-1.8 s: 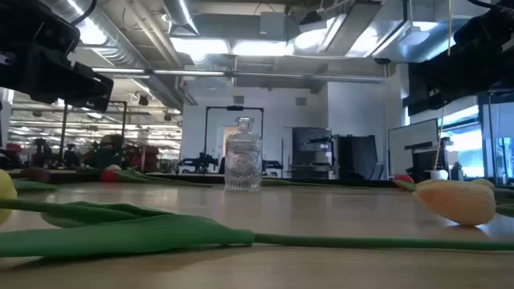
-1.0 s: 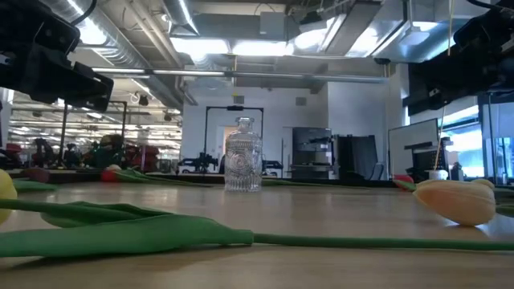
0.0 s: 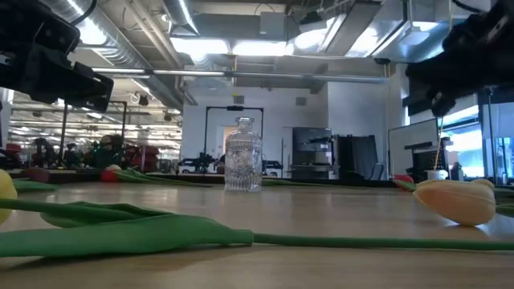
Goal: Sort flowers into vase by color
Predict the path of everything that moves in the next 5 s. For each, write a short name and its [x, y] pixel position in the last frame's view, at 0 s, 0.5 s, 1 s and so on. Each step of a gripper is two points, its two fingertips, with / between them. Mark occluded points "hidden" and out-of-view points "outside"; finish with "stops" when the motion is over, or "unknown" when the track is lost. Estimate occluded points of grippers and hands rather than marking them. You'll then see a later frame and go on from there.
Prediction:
small red tulip: [440, 190] [440, 190] [440, 190] [440, 190] [440, 190] [395, 143] [340, 84] [287, 44] [255, 45] [244, 67] [231, 81]
robot's left gripper: [102, 89]/[93, 86] [102, 89]/[93, 86] [102, 89]/[93, 86] [102, 89]/[93, 86] [103, 90]/[95, 87] [111, 91]/[103, 88] [111, 90]/[104, 87] [110, 51]/[103, 44] [112, 14]/[106, 4] [142, 31]/[139, 23] [162, 47]/[162, 41]
robot's right gripper: [408, 71]/[407, 74] [378, 112]/[379, 115] [391, 127]/[394, 128] [397, 143]/[418, 142] [407, 190]/[424, 192] [409, 188]/[410, 188] [331, 93]/[331, 93] [285, 16]/[285, 16] [257, 18]/[257, 18] [237, 53]/[241, 57] [265, 57]/[275, 65]

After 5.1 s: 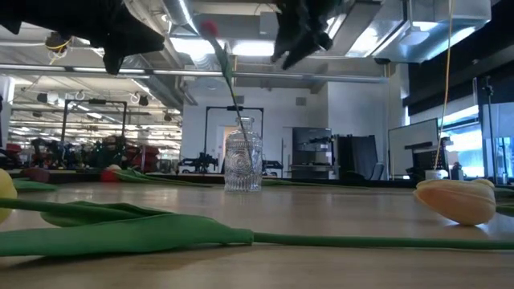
dark red tulip with spread leaves: [289, 183] [289, 183] [289, 183] [288, 161] [284, 68] hidden hidden hidden hidden [266, 28] [253, 7]
robot's left gripper: [162, 47]/[162, 42] [160, 57]/[161, 52] [164, 57]/[166, 52] [166, 42]/[167, 36] outside outside outside outside outside outside outside
robot's right gripper: [274, 64]/[285, 71] [306, 144]/[313, 145] [324, 193]/[328, 192] [322, 176]/[322, 176] [307, 68]/[308, 68] outside outside outside outside outside outside

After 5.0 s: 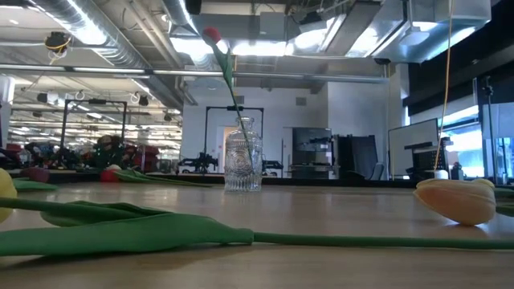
dark red tulip with spread leaves: [253, 7] [250, 20] [246, 34] [244, 46] [244, 56] [245, 65] [246, 71] stops
dark red tulip: [26, 182] [26, 182] [26, 182] [25, 182] [23, 181] [21, 180] [49, 148] [92, 100] hidden [260, 22] [264, 24]
robot's left gripper: outside [131, 20]/[131, 7] [36, 67]/[38, 60] outside outside outside [6, 181]/[7, 181] [145, 5]/[145, 5] outside outside outside
robot's right gripper: outside outside outside [234, 30]/[237, 33] [249, 29]/[263, 46] [265, 12]/[279, 32] outside/[288, 19] outside outside outside outside

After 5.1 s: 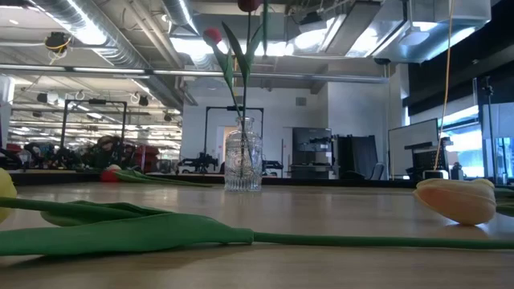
dark red tulip: [265, 24] [258, 19] [273, 40] [253, 47] [253, 44] [252, 52] [251, 55] [249, 61] [243, 73] [235, 79] [235, 79]
robot's left gripper: outside outside [125, 2]/outside [121, 43]/[123, 36] [118, 49]/[120, 43] [130, 71]/[133, 65] [140, 79]/[144, 72] [142, 82]/[147, 75] [150, 106]/[162, 99] [145, 138]/[158, 133] [140, 168]/[151, 164]
robot's right gripper: outside outside outside [248, 0]/[248, 1] outside [242, 14]/[243, 15] outside [241, 16]/[242, 17] [251, 16]/[261, 29] outside outside

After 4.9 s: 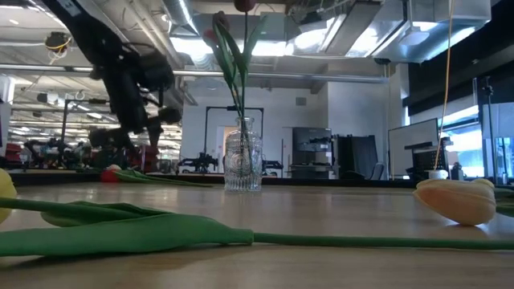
bright red tulip: [146, 179] [146, 179] [150, 180] [152, 174] [143, 82] [135, 13] hidden hidden hidden hidden hidden
robot's left gripper: [142, 162]/[154, 158] [133, 182]/[143, 178] [141, 189]/[149, 186] [150, 180]/[151, 180] [159, 106]/[159, 106] outside outside outside outside outside outside
robot's right gripper: outside outside/[318, 7] [314, 15]/[319, 28] [319, 19]/[324, 32] [318, 15]/[322, 28] outside outside outside outside outside outside

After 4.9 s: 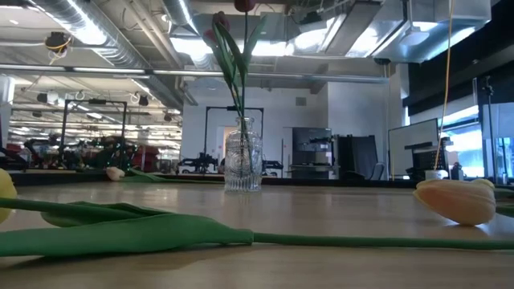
bright red tulip: hidden hidden [257, 54] [259, 75] [260, 92] stops
yellow tulip: [197, 230] [197, 230] [197, 230] [197, 230] [197, 230] [190, 235] [182, 237] [177, 237] [173, 236] [213, 136] [276, 48]
robot's left gripper: outside [123, 42]/[123, 30] [110, 59]/[110, 48] [74, 52]/[64, 29] [42, 92]/outside [113, 170]/[80, 153] [63, 207]/[25, 203] [121, 160]/[105, 151] [57, 190]/[26, 187] [73, 198]/[71, 199] [224, 46]/[224, 46]
robot's right gripper: outside outside [260, 7]/[261, 7] [264, 28]/[271, 37] [304, 11]/[312, 24] [330, 5]/[338, 22] [339, 1]/[341, 17] [344, 3]/[342, 18] [351, 5]/[347, 21] outside/[355, 13] outside/[363, 0]

